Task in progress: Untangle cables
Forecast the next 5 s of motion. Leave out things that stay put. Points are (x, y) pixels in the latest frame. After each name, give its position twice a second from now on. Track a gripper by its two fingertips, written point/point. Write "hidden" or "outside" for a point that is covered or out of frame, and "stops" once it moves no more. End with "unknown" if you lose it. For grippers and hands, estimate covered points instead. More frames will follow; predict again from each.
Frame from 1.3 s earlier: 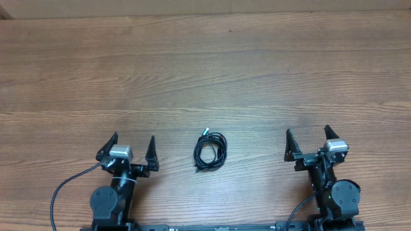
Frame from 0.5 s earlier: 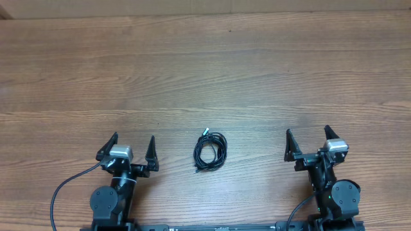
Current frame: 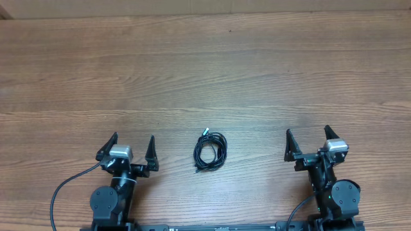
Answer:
robot's left gripper: (118, 134)/(151, 137) (118, 134)/(151, 137) (118, 134)/(151, 137) (118, 134)/(151, 137) (118, 134)/(152, 137) (119, 135)/(155, 141) (134, 127)/(167, 135) (161, 128)/(185, 130) (164, 148)/(191, 144) (186, 149)/(195, 146) (187, 154)/(203, 149)

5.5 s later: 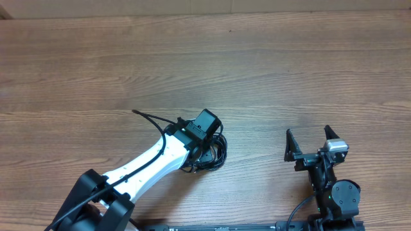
coiled black cable bundle: (211, 151) (208, 153) (219, 138) (229, 126) (228, 130) (228, 139) (228, 146) (232, 137) (236, 129) stops
robot's left gripper: (190, 158)/(200, 156) (195, 159)/(196, 159) (209, 123)/(210, 123) (210, 123)/(210, 123) (209, 124)/(210, 124) (206, 130)/(207, 130) (215, 136)/(215, 137) (221, 119)/(221, 120) (220, 124)/(221, 124) (181, 105)/(211, 105) (147, 122)/(170, 102)
robot's right gripper: (291, 131)/(325, 127) (291, 131)/(325, 127) (291, 131)/(325, 127) (291, 131)/(325, 127) (276, 138)/(290, 134) (267, 152)/(282, 147) (253, 145)/(263, 140) (240, 146)/(249, 144) (239, 128)/(241, 128) (240, 126)/(240, 126) (241, 124)/(241, 125)

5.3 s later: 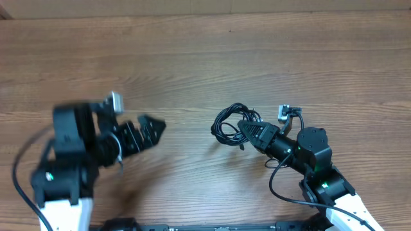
coiled black cable bundle: (234, 125) (234, 125) (234, 127) (234, 130) (233, 129) (224, 131) (211, 142) (217, 154) stops
robot's left gripper: (140, 137)/(165, 124) (188, 140)/(197, 124) (213, 154)/(219, 130) (218, 137)/(219, 131) (220, 130)/(220, 129) (204, 113)/(204, 113) (200, 136)/(201, 136) (209, 142)/(210, 142) (206, 137)/(208, 137) (207, 138)/(208, 139) (210, 140)/(211, 140)
robot's right gripper: (241, 124)/(241, 125) (240, 125)/(241, 125) (239, 125)/(240, 125) (238, 127)/(238, 128) (237, 128)/(237, 128) (234, 134)/(238, 136) (226, 142)/(236, 135) (226, 148)/(229, 145) (225, 149)/(226, 148) (225, 149)/(225, 149) (227, 147)/(228, 146)

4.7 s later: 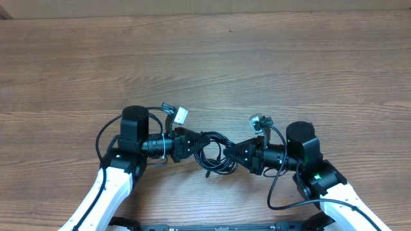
coiled black cable bundle: (216, 154) (217, 150) (218, 146) (214, 135) (210, 130) (213, 135) (213, 135) (213, 136) (210, 129) (208, 129) (210, 135)
robot's left gripper: (208, 141)/(209, 141) (211, 141)/(211, 142) (211, 139)/(212, 139) (203, 125)/(204, 125) (201, 121)/(201, 122) (204, 125)/(204, 125) (208, 130)/(209, 130) (209, 132)/(209, 133) (203, 122)/(204, 123) (197, 120)/(198, 120) (207, 130)/(207, 131)
robot's right gripper: (226, 150)/(227, 149) (228, 144)/(229, 143) (228, 141)/(233, 139) (229, 140)/(238, 136) (228, 131)/(235, 142) (226, 123)/(227, 132) (226, 125)/(227, 130) (227, 128)/(227, 128) (225, 133)/(225, 133) (222, 136)/(225, 139) (226, 131)/(228, 138)

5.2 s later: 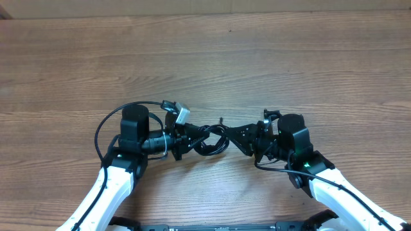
coiled black cable bundle: (211, 139) (211, 139) (196, 141) (182, 142) (171, 144) stops
robot's left gripper: (208, 134)/(208, 134) (207, 135)/(207, 135) (194, 129)/(195, 129) (180, 128)/(195, 129) (152, 124)/(177, 112) (151, 144)/(164, 115) (157, 142)/(159, 124) (150, 136)/(157, 117) (135, 108)/(164, 114) (129, 112)/(153, 132) (133, 120)/(154, 140)
robot's right gripper: (228, 132)/(228, 134) (230, 134)/(230, 134) (226, 128)/(227, 129) (228, 137)/(232, 140) (229, 137)/(234, 141) (231, 142)/(237, 148) (231, 142)/(238, 148) (232, 145)/(238, 150) (232, 145)/(242, 152) (234, 145)/(253, 160) (235, 144)/(254, 159)

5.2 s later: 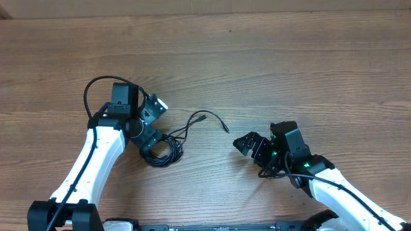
coiled black cable bundle: (171, 144) (171, 142) (171, 141) (169, 141) (168, 140) (174, 138) (184, 132) (193, 125) (202, 124) (201, 128) (197, 133)
robot's left gripper: (133, 117)/(153, 136) (135, 127)/(154, 144) (146, 136)/(148, 138) (144, 141)/(151, 144) (142, 152)/(156, 150) (151, 152)/(152, 152) (157, 133)/(157, 133) (169, 126)/(169, 126) (179, 126)/(179, 126) (191, 134)/(191, 134) (176, 137)/(177, 137)
robot's right gripper: (236, 144)/(255, 159) (236, 144)/(255, 159) (236, 144)/(255, 159) (236, 143)/(256, 158) (236, 143)/(256, 158) (236, 143)/(256, 158) (219, 143)/(233, 150) (225, 130)/(230, 155) (220, 114)/(218, 144) (221, 110)/(218, 130) (220, 114)/(220, 114)

